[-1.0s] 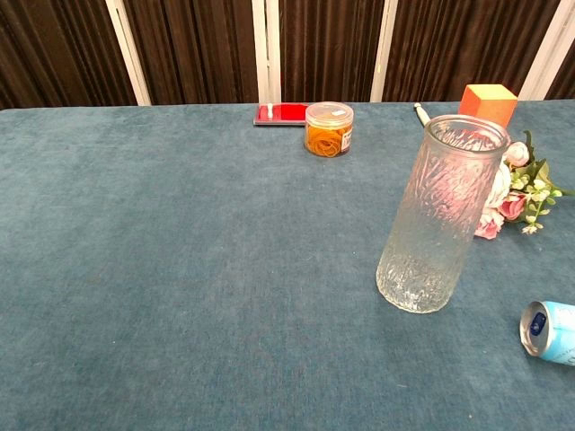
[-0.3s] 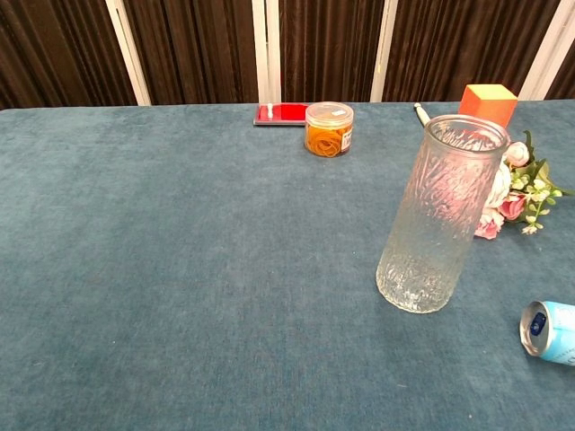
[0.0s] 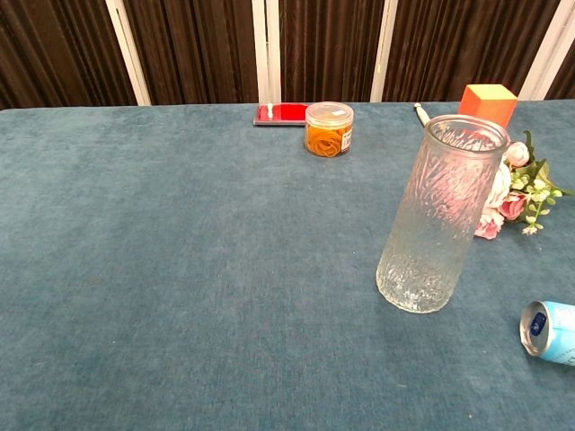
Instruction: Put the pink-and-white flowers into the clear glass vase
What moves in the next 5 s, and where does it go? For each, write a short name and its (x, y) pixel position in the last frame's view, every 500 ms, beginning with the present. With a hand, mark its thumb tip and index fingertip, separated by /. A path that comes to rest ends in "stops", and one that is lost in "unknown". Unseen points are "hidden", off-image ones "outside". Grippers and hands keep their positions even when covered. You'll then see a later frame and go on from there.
pink-and-white flower bouquet: (501, 187) (501, 187) (501, 187) (501, 187) (497, 180) (503, 133) (550, 13) hidden (486, 22) (525, 38) (530, 51)
five-fingered robot hand: outside outside (551, 205)/(512, 121) (502, 213)/(470, 148) (493, 205)/(465, 161) (504, 154)/(478, 114) outside outside outside outside outside

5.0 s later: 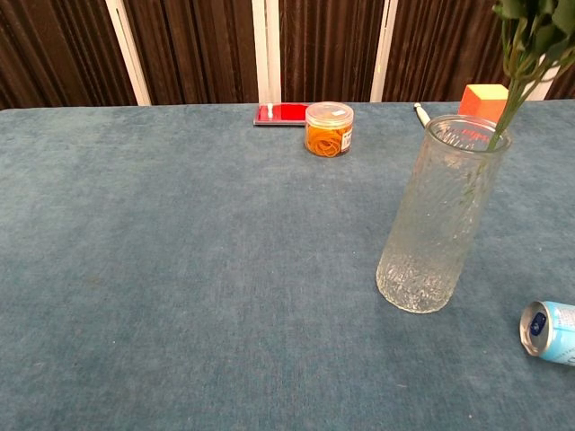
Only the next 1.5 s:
pink-and-white flower bouquet: (530, 52) (485, 73) (467, 72) (463, 72)

